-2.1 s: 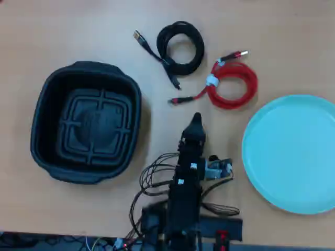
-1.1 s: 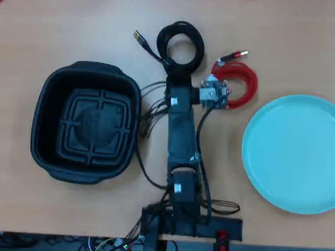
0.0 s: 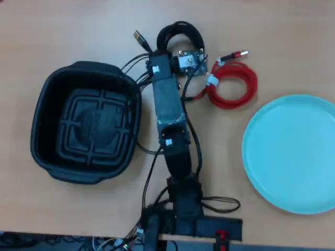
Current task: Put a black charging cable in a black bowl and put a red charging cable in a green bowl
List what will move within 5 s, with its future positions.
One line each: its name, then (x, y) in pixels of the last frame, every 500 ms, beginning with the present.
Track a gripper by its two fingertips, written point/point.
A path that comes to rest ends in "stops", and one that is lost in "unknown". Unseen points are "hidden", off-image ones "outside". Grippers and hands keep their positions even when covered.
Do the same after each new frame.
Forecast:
black charging cable: (177, 50) (177, 50) (177, 50) (175, 51) (172, 56) (170, 61) (168, 64) (168, 64) (167, 64) (165, 63) (162, 63)
black robot gripper: (156, 64)/(173, 61) (161, 64)/(177, 63) (162, 64)/(177, 63) (162, 64)/(175, 63) (162, 62)/(171, 61) (162, 61)/(171, 60) (159, 60)/(172, 59) (157, 60)/(172, 58) (154, 64)/(170, 62) (151, 71)/(164, 68) (151, 75)/(161, 72)

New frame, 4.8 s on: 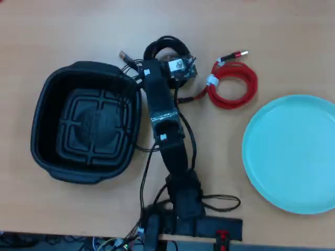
black charging cable: (164, 63) (160, 62) (163, 56) (162, 53) (165, 52) (171, 53) (186, 56) (181, 60) (151, 71) (114, 87) (76, 104)
black robot gripper: (149, 75)/(161, 72) (153, 74)/(160, 73) (159, 71)/(165, 70) (159, 69)/(165, 67) (163, 67)/(169, 67) (169, 67)/(175, 67) (182, 67)/(189, 67) (180, 70)/(186, 70) (152, 82)/(159, 80) (118, 97)/(123, 93) (83, 112)/(87, 107)

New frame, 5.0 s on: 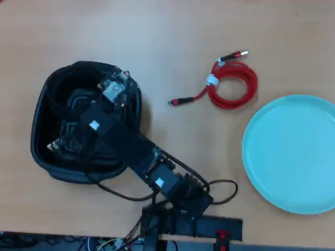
black charging cable: (76, 104) (80, 103) (80, 104) (81, 106) (90, 114) (93, 116) stops
red charging cable: (228, 84) (228, 84) (228, 84) (228, 84) (228, 84) (228, 84) (228, 84) (228, 84) (228, 84) (228, 84) (219, 83)
black robot gripper: (83, 112)/(87, 107) (82, 112)/(87, 107) (82, 114)/(86, 109) (80, 115)/(89, 104) (79, 64)/(87, 59) (145, 42)/(153, 41) (196, 66)/(206, 67) (210, 80)/(223, 83) (209, 82)/(224, 86) (207, 83)/(222, 86) (207, 84)/(215, 85)

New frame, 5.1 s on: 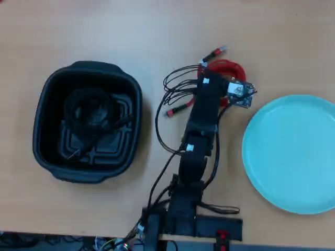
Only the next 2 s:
red charging cable: (217, 83) (220, 84) (251, 104) (282, 125) (306, 141)
black robot gripper: (207, 84)/(214, 85) (211, 84)/(217, 86) (240, 105)/(245, 109) (269, 127)/(273, 132) (292, 144)/(295, 150)

